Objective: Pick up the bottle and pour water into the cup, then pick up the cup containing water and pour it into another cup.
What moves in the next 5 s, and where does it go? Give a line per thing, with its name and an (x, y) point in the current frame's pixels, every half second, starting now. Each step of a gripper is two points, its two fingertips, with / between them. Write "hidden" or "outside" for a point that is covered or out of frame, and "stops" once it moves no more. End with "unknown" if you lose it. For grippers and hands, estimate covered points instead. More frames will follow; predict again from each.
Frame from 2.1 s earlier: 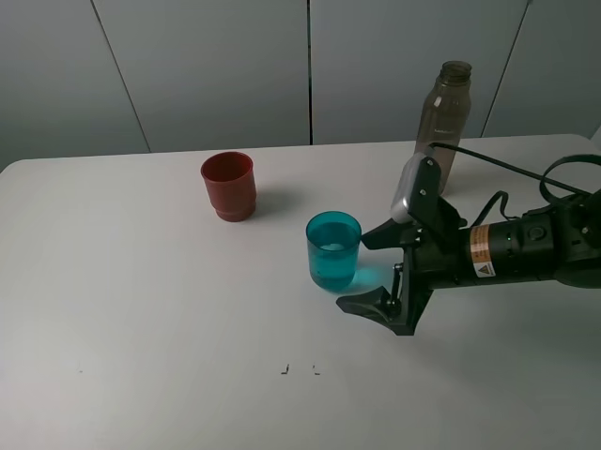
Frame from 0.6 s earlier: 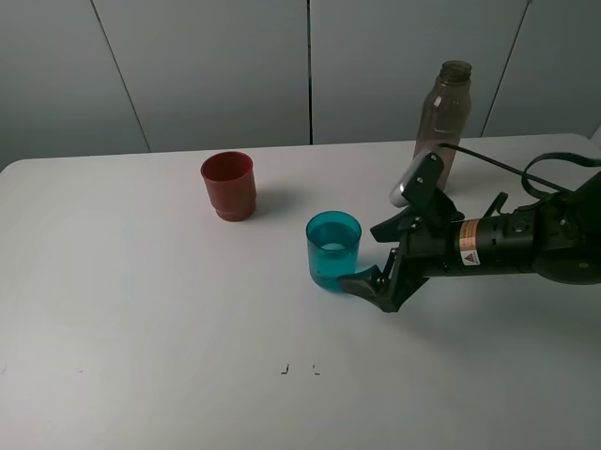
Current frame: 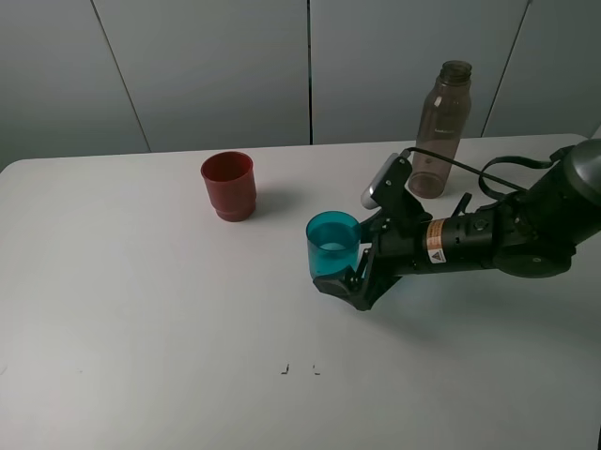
teal translucent cup: (333, 250) (333, 250) (333, 250) (334, 250) (334, 249) (336, 243) (337, 212) (331, 174) (324, 136) (310, 108) (287, 101)
black robot gripper: (314, 281)/(350, 231) (305, 269)/(340, 218) (301, 270)/(336, 219) (303, 264)/(336, 224) (304, 262)/(336, 226) (305, 255)/(337, 221) (305, 221)/(338, 191) (296, 181)/(323, 154) (288, 140)/(308, 117) (273, 111)/(289, 90) (251, 108)/(265, 87)

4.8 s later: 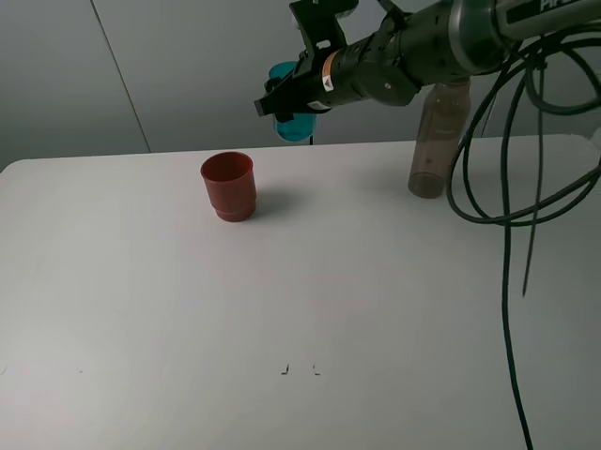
teal translucent cup: (292, 101) (275, 101) (263, 103) (276, 111) (279, 114) (274, 111) (272, 109) (268, 109) stops
black robot gripper: (255, 105)/(270, 85) (241, 114)/(254, 91) (231, 122)/(242, 97) (241, 128)/(252, 103) (242, 132)/(254, 106) (239, 134)/(250, 105) (240, 137)/(250, 103) (238, 139)/(249, 101) (239, 143)/(247, 96) (244, 149)/(250, 92) (249, 151)/(254, 88)

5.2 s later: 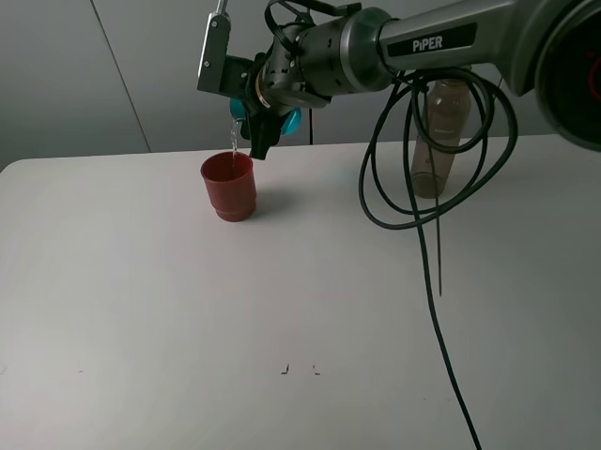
teal translucent cup: (265, 110) (264, 106) (260, 102) (257, 97) (254, 95) (251, 92) (248, 89) (245, 85) (242, 82) (241, 81) (238, 77)
black robot gripper: (251, 151)/(255, 87) (253, 149)/(254, 83) (254, 147)/(251, 77) (254, 144)/(247, 72) (256, 143)/(242, 66) (257, 142)/(238, 60) (258, 140)/(232, 55) (259, 138)/(226, 50) (261, 136)/(222, 46) (262, 134)/(219, 44) (264, 131)/(216, 43)

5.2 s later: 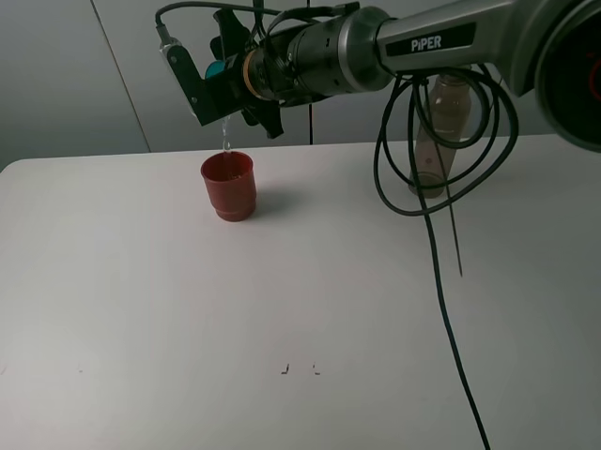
teal translucent cup: (238, 76) (237, 75) (235, 73) (234, 72) (231, 72) (225, 74) (235, 77) (277, 89) (321, 117) (371, 196) (388, 232)
black robot gripper: (265, 129)/(215, 43) (268, 127)/(213, 43) (270, 124)/(211, 43) (272, 121)/(208, 42) (268, 123)/(205, 42) (248, 130)/(205, 42) (232, 123)/(228, 43) (249, 110)/(257, 60) (276, 119)/(295, 93) (337, 200)/(360, 177) (354, 233)/(389, 207)

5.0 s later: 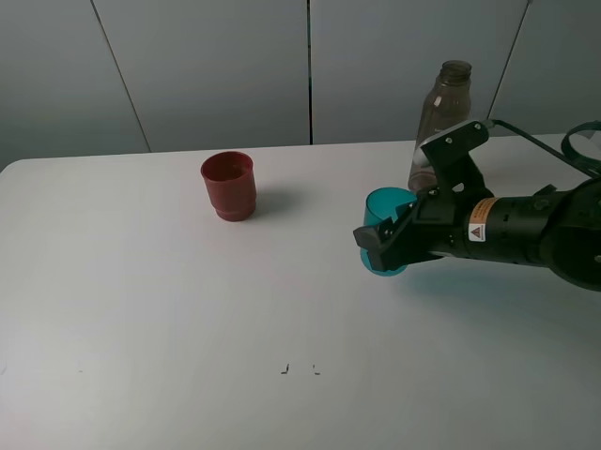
teal translucent cup: (388, 232) (400, 233) (413, 235) (418, 240) (420, 242) stops
black robot gripper: (354, 233)/(389, 207) (367, 233)/(405, 209) (381, 233)/(421, 211) (383, 241)/(426, 218) (384, 243)/(428, 219) (380, 247)/(436, 217) (400, 249)/(462, 213) (483, 219)/(546, 190) (533, 201)/(596, 176) outside outside

